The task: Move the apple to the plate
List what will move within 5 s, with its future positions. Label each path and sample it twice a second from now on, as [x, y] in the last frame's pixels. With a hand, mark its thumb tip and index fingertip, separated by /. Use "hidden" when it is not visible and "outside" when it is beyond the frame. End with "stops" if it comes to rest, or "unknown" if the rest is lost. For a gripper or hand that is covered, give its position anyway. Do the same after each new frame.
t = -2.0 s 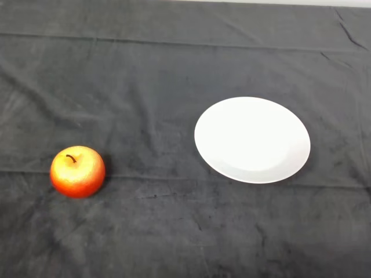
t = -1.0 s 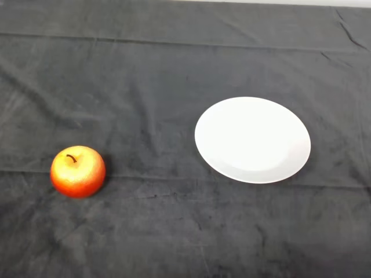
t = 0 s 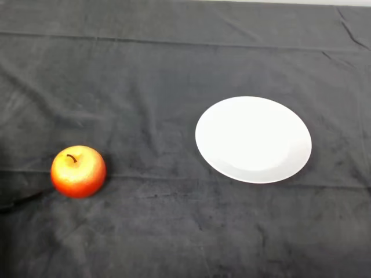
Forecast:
red and yellow apple: [78, 171] [83, 171] [83, 171] [83, 171] [82, 169] [83, 164] [119, 156] [167, 139] [195, 136] [216, 134] [243, 142]
black robot hand: [51, 190]/[0, 113] [72, 198]/[0, 107] [89, 206]/[8, 105] [103, 205]/[35, 103] [110, 194]/[78, 124] [112, 190]/[95, 131] [143, 182]/[132, 123] [188, 170]/[182, 106] [213, 167]/[214, 104] [230, 166]/[237, 106] [256, 175]/[265, 114]

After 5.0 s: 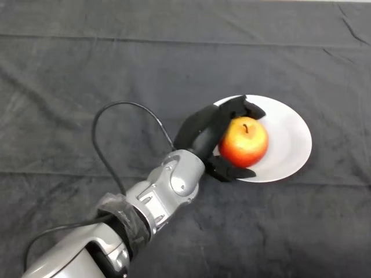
black robot hand: [256, 175]/[265, 114] [261, 176]/[273, 117] [265, 177]/[268, 94] [258, 188]/[257, 73] [235, 170]/[230, 53] [190, 137]/[166, 13] [133, 145]/[84, 20] [61, 160]/[0, 43] outside outside outside

